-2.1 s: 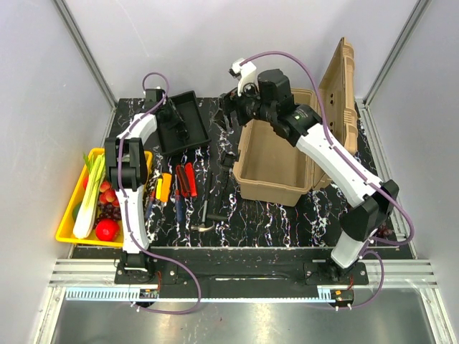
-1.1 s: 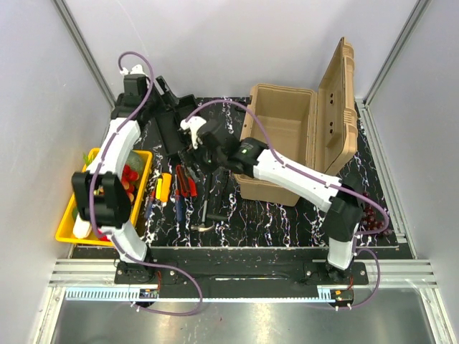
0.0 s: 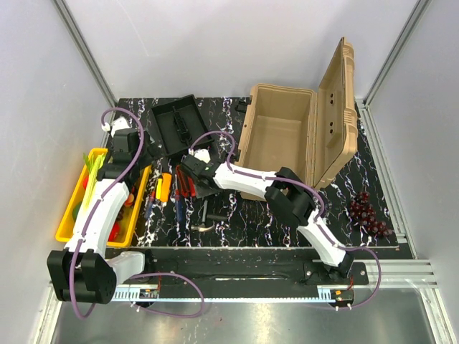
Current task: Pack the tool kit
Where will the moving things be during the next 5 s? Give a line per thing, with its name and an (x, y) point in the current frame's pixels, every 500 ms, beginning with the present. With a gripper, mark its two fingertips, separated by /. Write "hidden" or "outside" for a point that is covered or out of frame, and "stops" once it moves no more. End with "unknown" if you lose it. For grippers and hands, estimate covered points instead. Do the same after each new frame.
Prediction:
steel claw hammer: (206, 203) (210, 203) (224, 171) (238, 140) (264, 133) (269, 157) (270, 164) stops
black rubber mallet: (221, 201) (229, 199) stops
left gripper: (146, 162)/(161, 153) (146, 161)/(161, 152) (147, 161)/(162, 152) (148, 161)/(163, 152) (152, 162)/(167, 152) (159, 162)/(172, 153) (161, 162)/(174, 153) (161, 162)/(174, 153) (161, 162)/(174, 153) (156, 165)/(170, 156) (154, 166)/(168, 157)
right gripper: (201, 197)/(213, 193) (204, 194)/(212, 192) (219, 162)/(226, 161) (234, 130)/(241, 130) (261, 126)/(268, 126) (266, 147)/(274, 147) (266, 151)/(275, 152) (262, 146)/(277, 148) (225, 160)/(240, 158) (208, 205)/(224, 200) (218, 212)/(234, 207)

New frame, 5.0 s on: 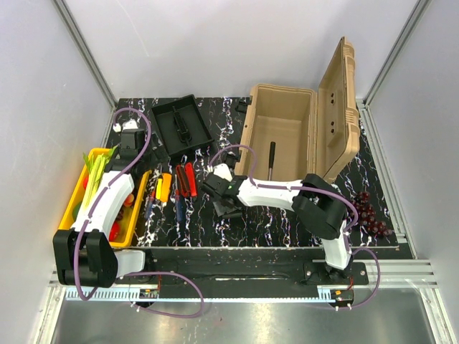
black rubber mallet: (229, 195) (222, 198) (219, 195) (214, 142) (264, 109) (263, 140) (262, 156) (261, 160) stops
black tool tray: (181, 126) (181, 126) (181, 126) (181, 126) (181, 126) (181, 126) (181, 126) (181, 126) (182, 126) (183, 125) (179, 109)
left gripper: (154, 166)/(168, 157) (154, 166)/(168, 157) (152, 166)/(166, 157) (145, 166)/(159, 158) (149, 158)/(164, 150) (160, 134)/(175, 125) (171, 126)/(185, 118) (176, 126)/(191, 118) (178, 127)/(191, 122) (181, 126)/(187, 125) (177, 110)/(183, 109)
right gripper: (219, 213)/(235, 208) (219, 206)/(227, 203) (217, 203)/(225, 200) (217, 156)/(224, 153) (259, 121)/(267, 122) (259, 145)/(267, 146) (258, 161)/(266, 162) (257, 156)/(270, 159) (261, 131)/(276, 136) (265, 119)/(281, 124) (271, 110)/(287, 115)

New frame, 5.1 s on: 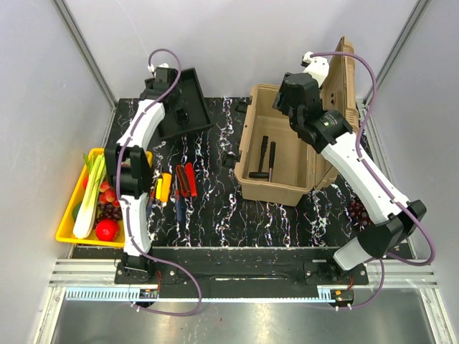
black tool tray: (178, 104) (216, 103) (260, 115) (277, 133) (280, 139) (278, 144) stops
left gripper: (176, 105)/(181, 104) (213, 108)/(219, 107) (257, 121)/(263, 121) (274, 136)/(280, 136) (276, 143)/(283, 144) (275, 147)/(281, 148) (272, 149)/(286, 151) (270, 135)/(289, 137) (232, 129)/(251, 127) (192, 139)/(210, 132) (183, 145)/(200, 136)
right gripper: (273, 107)/(289, 113) (308, 112)/(323, 121) (340, 121)/(353, 132) (332, 132)/(346, 141) (331, 138)/(344, 148) (331, 142)/(344, 152) (331, 145)/(345, 154) (323, 136)/(339, 144) (288, 127)/(305, 132) (261, 133)/(279, 136) (260, 140)/(279, 144)

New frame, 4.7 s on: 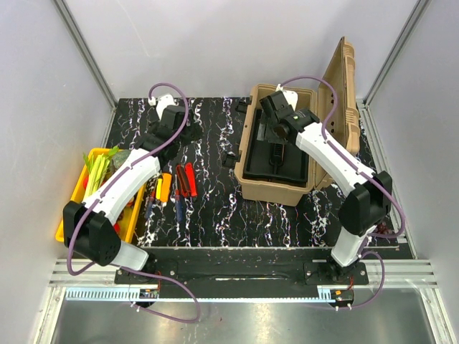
left gripper: (185, 144)/(202, 135) (181, 146)/(198, 137) (180, 146)/(197, 137) (180, 147)/(197, 138) (180, 147)/(197, 138) (180, 148)/(197, 140) (177, 165)/(193, 158) (177, 186)/(192, 178) (179, 186)/(193, 179) (183, 182)/(191, 180) (180, 181)/(187, 179)
right gripper: (259, 139)/(278, 143) (262, 140)/(280, 145) (265, 140)/(282, 145) (265, 148)/(282, 152) (267, 150)/(282, 153) (265, 150)/(283, 154) (267, 134)/(286, 139) (270, 126)/(288, 131) (271, 131)/(288, 136) stops

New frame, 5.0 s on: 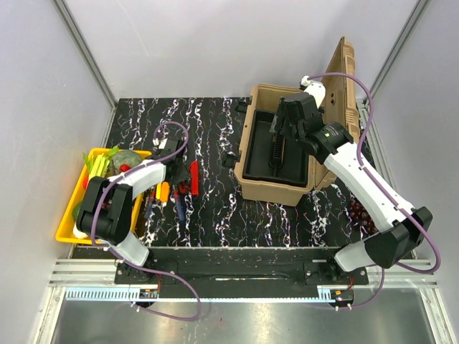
red and black utility knife: (183, 178) (201, 143) (242, 142) (261, 147) (262, 152) (265, 155) stops
left gripper: (179, 181)/(187, 179) (197, 149)/(206, 146) (238, 146)/(246, 147) (256, 151)/(264, 152) (256, 155)/(266, 157) (252, 155)/(268, 154) (241, 146)/(258, 142) (212, 152)/(230, 147) (197, 157)/(213, 152) (195, 160)/(210, 155) (191, 165)/(208, 162)
right gripper: (271, 131)/(288, 136) (273, 129)/(290, 134) (284, 128)/(301, 135) (290, 131)/(307, 137) (291, 133)/(308, 140) (291, 133)/(308, 140) (280, 137)/(297, 142) (269, 146)/(286, 150) (270, 152)/(285, 155) stops

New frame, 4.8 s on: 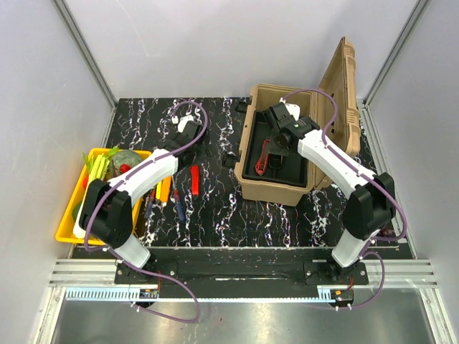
solid red utility knife: (194, 178) (194, 178) (197, 177) (200, 154) (220, 137) (254, 127) (262, 133) (260, 140) stops
left gripper: (194, 162)/(209, 157) (190, 173)/(206, 171) (192, 179)/(203, 177) (196, 157)/(205, 156) (216, 142)/(225, 141) (249, 133)/(258, 132) (257, 138)/(266, 139) (253, 140)/(270, 140) (215, 133)/(234, 129) (174, 163)/(191, 157) (161, 181)/(177, 177)
right gripper: (269, 152)/(283, 155) (268, 142)/(286, 147) (272, 127)/(289, 132) (275, 126)/(292, 131) (278, 128)/(296, 133) (282, 130)/(300, 136) (284, 133)/(301, 139) (284, 134)/(301, 140) (279, 135)/(296, 140) (272, 133)/(289, 138) (270, 133)/(287, 138)

